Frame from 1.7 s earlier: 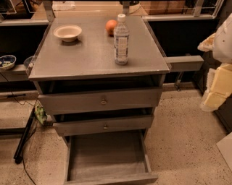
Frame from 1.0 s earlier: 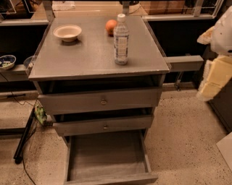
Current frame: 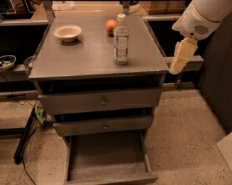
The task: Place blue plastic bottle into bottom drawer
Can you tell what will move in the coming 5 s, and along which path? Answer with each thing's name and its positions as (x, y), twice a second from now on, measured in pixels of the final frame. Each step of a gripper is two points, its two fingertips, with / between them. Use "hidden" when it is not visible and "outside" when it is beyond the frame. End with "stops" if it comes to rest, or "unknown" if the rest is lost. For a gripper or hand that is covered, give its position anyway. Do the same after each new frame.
robot gripper with yellow fingers: (173, 72)/(173, 28) (173, 69)/(173, 26) (167, 64)/(169, 23) (159, 60)/(162, 23) (150, 61)/(155, 28) (149, 61)/(153, 29) (146, 60)/(150, 30) (140, 59)/(144, 30) (135, 59)/(139, 31) (131, 59)/(135, 31) (129, 59)/(132, 31)

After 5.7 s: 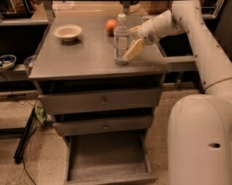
clear plastic bottle with blue label: (121, 41) (121, 41) (121, 41) (121, 41) (121, 41) (120, 42) (120, 42) (119, 42) (118, 42) (117, 41) (117, 38)
robot gripper with yellow fingers: (125, 59)/(128, 31) (123, 60)/(126, 32) (122, 61)/(126, 33) (121, 62)/(124, 34) (120, 63)/(124, 34) (117, 58)/(120, 39) (116, 57)/(119, 41) (116, 57)/(119, 41) (115, 56)/(118, 40) (114, 55)/(117, 39) (114, 53)/(117, 37)

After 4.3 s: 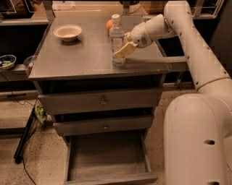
clear plastic bottle with blue label: (117, 42) (117, 39) (119, 37) (120, 38) (121, 43) (121, 53) (120, 64) (118, 80) (117, 91) (117, 93) (118, 96)
robot gripper with yellow fingers: (115, 56)/(117, 40) (114, 54)/(117, 37) (115, 54)/(119, 36) (116, 56)/(120, 37) (117, 62)/(121, 41) (117, 73)/(121, 51) (116, 84)/(120, 61) (113, 100)/(118, 75) (111, 109)/(116, 85) (112, 111)/(117, 87) (113, 113)/(117, 90)

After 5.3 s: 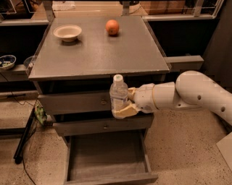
clear plastic bottle with blue label: (119, 98) (118, 98) (118, 105) (117, 111) (117, 113) (117, 116) (118, 121) (118, 123) (120, 125) (121, 127) (120, 131)
robot gripper with yellow fingers: (114, 113)/(118, 92) (113, 115)/(118, 93) (111, 120)/(117, 99) (110, 125)/(117, 105) (110, 126)/(117, 107) (110, 128)/(118, 110) (111, 131)/(119, 114) (111, 132)/(120, 116) (112, 132)/(122, 117) (113, 133)/(123, 119) (113, 137)/(123, 123)

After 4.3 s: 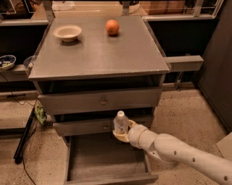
clear plastic bottle with blue label: (121, 126) (121, 130) (120, 133) (120, 136) (119, 137) (119, 137) (120, 137) (119, 138) (119, 140) (119, 142) (119, 143)
robot gripper with yellow fingers: (113, 132)/(123, 118) (113, 136)/(123, 122) (112, 139)/(122, 126) (111, 142)/(122, 129) (111, 142)/(121, 130) (111, 142)/(122, 130) (112, 140)/(123, 130) (111, 142)/(122, 131) (111, 144)/(122, 134) (111, 146)/(122, 135) (111, 147)/(122, 137)

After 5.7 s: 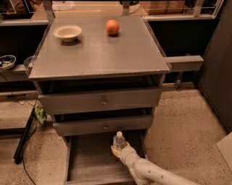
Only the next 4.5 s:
clear plastic bottle with blue label: (119, 144) (120, 144) (120, 144) (121, 145) (122, 146) (123, 149) (124, 150) (124, 150) (126, 151) (127, 151)
robot gripper with yellow fingers: (112, 147)/(123, 139) (112, 146)/(124, 139) (113, 147)/(125, 140) (114, 148)/(126, 141) (115, 148)/(127, 142) (116, 151)/(128, 146) (117, 152)/(129, 147) (118, 152)/(130, 148) (119, 151)/(132, 150) (120, 152)/(133, 150)

